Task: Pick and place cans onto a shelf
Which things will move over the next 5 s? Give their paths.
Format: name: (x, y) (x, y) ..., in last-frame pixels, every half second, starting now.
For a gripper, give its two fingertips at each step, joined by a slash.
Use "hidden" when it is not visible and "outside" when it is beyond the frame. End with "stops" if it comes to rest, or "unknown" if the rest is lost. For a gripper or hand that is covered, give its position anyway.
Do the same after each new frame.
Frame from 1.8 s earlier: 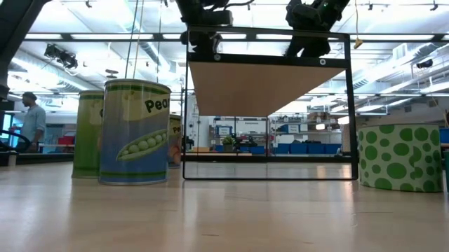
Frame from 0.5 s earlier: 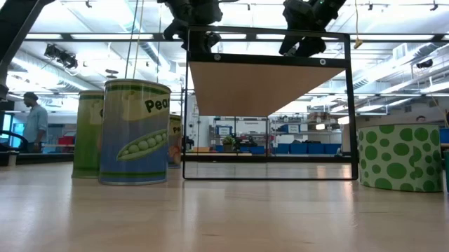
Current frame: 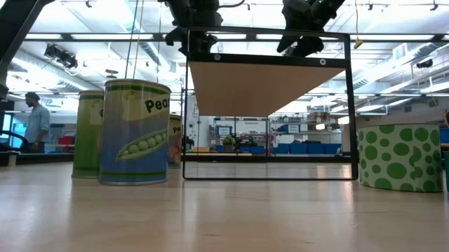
robot's left gripper: (210, 70)/(205, 71) (212, 70)/(207, 71) (201, 52)/(199, 53) (173, 45)/(172, 38) (147, 54)/(144, 44) (119, 72)/(115, 60) (113, 70)/(107, 56) (145, 49)/(144, 33) (148, 71)/(149, 56) (149, 71)/(149, 58) (148, 75)/(147, 62)
robot's right gripper: (278, 52)/(287, 63) (278, 51)/(287, 63) (279, 52)/(287, 64) (280, 52)/(289, 64) (280, 49)/(289, 63) (283, 46)/(292, 61) (285, 47)/(294, 61) (285, 47)/(294, 61) (289, 46)/(297, 61) (288, 45)/(296, 60) (285, 44)/(294, 59)

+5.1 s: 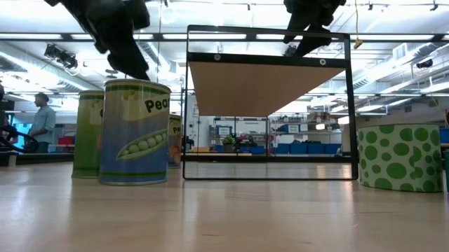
peaches can: (165, 141) (165, 141) (165, 141) (165, 141) (165, 141) (165, 141) (165, 141) (165, 141) (165, 141) (162, 138) (158, 111)
robot's left gripper: (150, 82)/(149, 70) (159, 97)/(162, 88) (166, 91)/(172, 83) (161, 95)/(170, 85) (152, 117)/(166, 107) (157, 110)/(157, 100) (165, 108)/(159, 96) (169, 121)/(165, 115) (166, 135)/(161, 132) (166, 136)/(162, 133) (149, 114)/(150, 108)

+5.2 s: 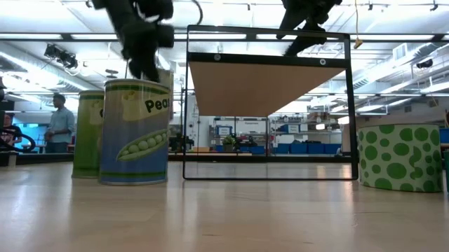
peaches can: (157, 95) (167, 69) (180, 49) (202, 57) (210, 69) (214, 69) (216, 67) hidden hidden hidden hidden
robot's left gripper: (157, 94)/(158, 86) (166, 64)/(171, 53) (175, 49)/(181, 37) (200, 66)/(209, 54) (210, 74)/(218, 66) (213, 74)/(221, 65) (211, 78)/(220, 65) (204, 79)/(214, 73) (204, 79)/(213, 72) (203, 79)/(213, 72) (206, 74)/(217, 69)
robot's right gripper: (278, 39)/(287, 56) (278, 40)/(288, 56) (287, 47)/(295, 60) (285, 47)/(294, 60) (280, 43)/(290, 57) stops

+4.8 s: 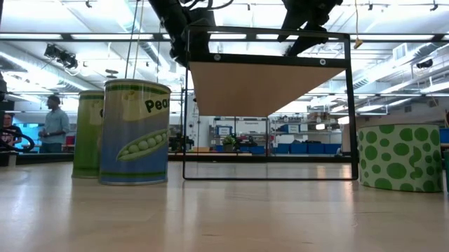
robot's left gripper: (202, 76)/(213, 72) (209, 72)/(221, 66) (211, 71)/(224, 64) (216, 66)/(229, 60) (227, 53)/(241, 41) (195, 45)/(202, 36) (180, 82)/(188, 77) (188, 87)/(200, 83) (193, 84)/(201, 71) (153, 79)/(148, 49) (135, 69)/(130, 36)
robot's right gripper: (279, 42)/(289, 57) (279, 41)/(289, 56) (279, 41)/(289, 56) (277, 40)/(287, 55) (277, 40)/(287, 55) (278, 41)/(288, 56) (278, 41)/(288, 56) (275, 39)/(285, 54) (275, 39)/(285, 54) (276, 39)/(285, 54) (279, 26)/(285, 47)

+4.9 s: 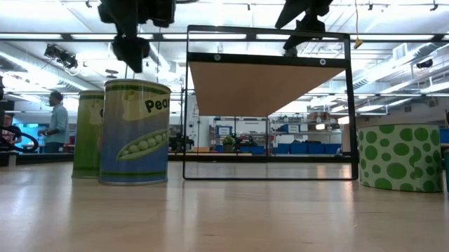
robot's left gripper: (138, 72)/(134, 40) (125, 63)/(133, 27) (105, 64)/(102, 31) (122, 73)/(113, 54) (129, 84)/(128, 66) (115, 79)/(93, 49) (116, 81)/(104, 54) (102, 74)/(94, 49) (103, 70)/(95, 45) (104, 71)/(95, 48) (107, 72)/(100, 51)
robot's right gripper: (278, 29)/(285, 49) outside/(304, 23) outside/(321, 1) outside/(316, 2) outside/(316, 2) outside/(347, 8) outside/(419, 37) outside (444, 85)/(398, 105) (416, 109)/(384, 120) (404, 135)/(384, 134)

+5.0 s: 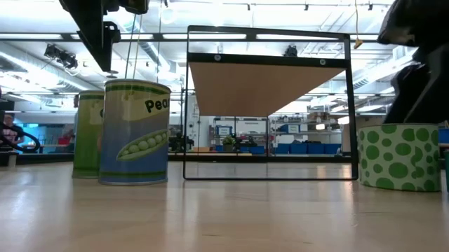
green polka-dot can: (398, 157) (390, 155) (396, 155) (398, 155) (398, 155) (390, 145) (369, 120) (321, 78) (302, 66) hidden hidden
robot's left gripper: (107, 72)/(100, 51) (108, 72)/(100, 51) (110, 72)/(103, 52) (111, 72)/(105, 52) (111, 72)/(105, 52) (115, 71)/(110, 52) (116, 71)/(112, 53) stops
robot's right gripper: (404, 135)/(384, 134) (395, 142)/(385, 131) (405, 102)/(390, 110) (411, 113)/(381, 121) (398, 133)/(372, 134) (395, 160)/(375, 155) (372, 135)/(369, 137) (303, 73)/(315, 82) (267, 66)/(282, 78) (254, 86)/(271, 91) (251, 87)/(272, 94)

